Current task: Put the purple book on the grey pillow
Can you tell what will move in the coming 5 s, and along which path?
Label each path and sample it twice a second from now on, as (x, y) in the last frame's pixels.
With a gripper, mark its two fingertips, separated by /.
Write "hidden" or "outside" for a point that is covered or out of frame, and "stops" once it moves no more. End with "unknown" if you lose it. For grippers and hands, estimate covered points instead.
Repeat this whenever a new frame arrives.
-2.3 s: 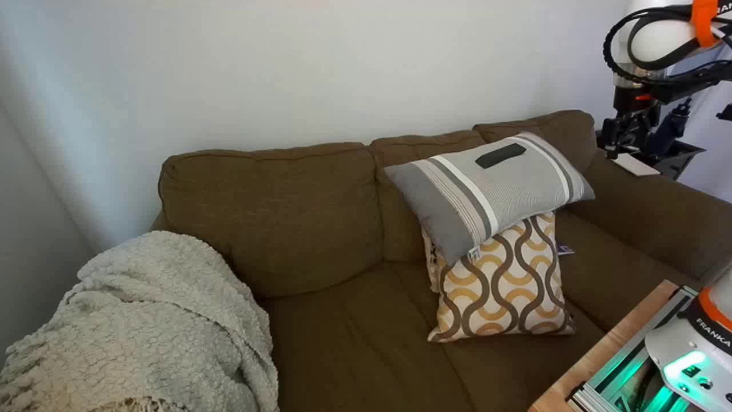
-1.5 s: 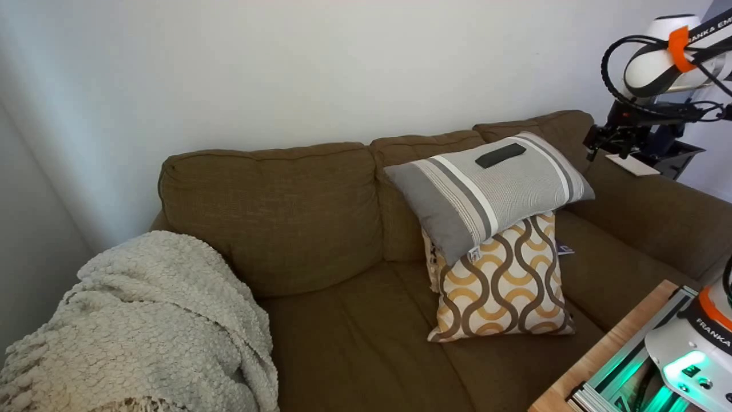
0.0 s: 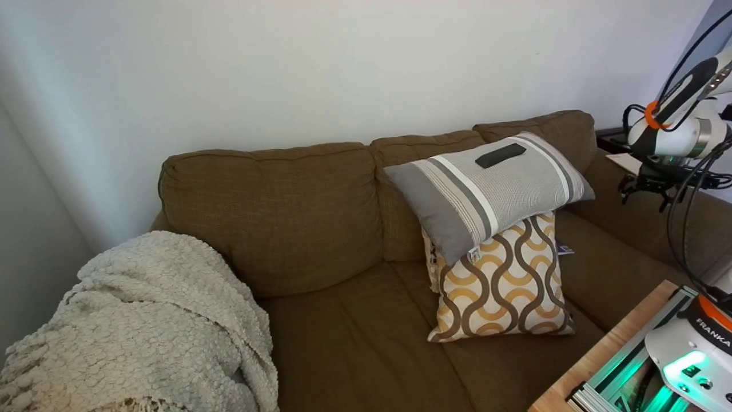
gripper: (659, 210)/(624, 204) (636, 224)/(609, 210) (630, 255)/(603, 240) (622, 251)/(597, 235) (603, 257)/(583, 240) (590, 261)/(572, 244) (581, 257)/(565, 239) (571, 257)/(558, 238) (565, 261)/(553, 242) (555, 248)/(548, 231) (549, 236)/(547, 230)

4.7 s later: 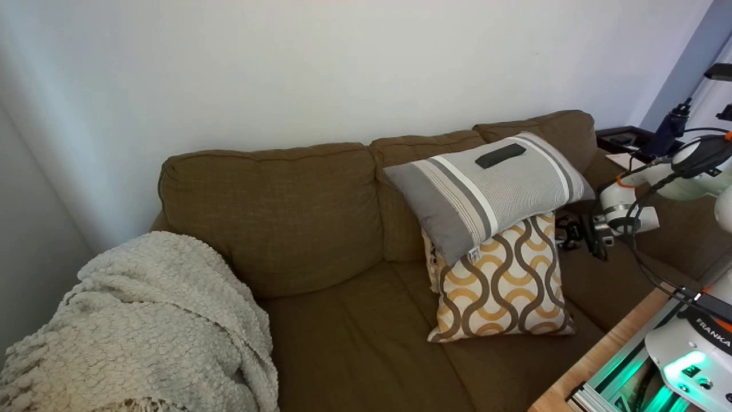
purple book: (538, 235) (536, 224) (541, 212) (560, 202) (576, 204) (594, 202) (607, 199) (622, 176) (618, 166) (609, 159) (607, 117)
gripper: (551, 243)/(547, 231) (551, 227)/(550, 225) (554, 220)/(553, 218) (575, 211)/(575, 208) (590, 215)/(589, 213) (602, 210)/(601, 209) (610, 207)/(609, 205) (616, 188)/(615, 187) (653, 167)/(652, 167) (615, 175)/(614, 175) (605, 130)/(603, 130)

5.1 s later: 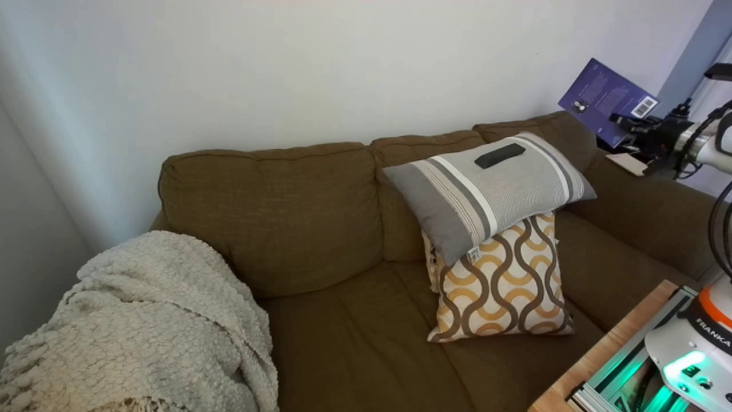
purple book: (607, 103) (606, 92) (604, 82) (601, 72) (583, 77) (589, 84) (576, 95) (563, 105) (551, 100) (539, 97) (526, 118)
gripper: (611, 117)/(609, 117) (609, 118)/(606, 119) (625, 94)/(623, 96) (610, 84)/(608, 87) (588, 92)/(586, 95) (603, 92)/(601, 96) (593, 100)/(590, 103) (574, 115)/(572, 118) (561, 113)/(559, 116) (552, 105)/(550, 108) (536, 129)/(535, 132)

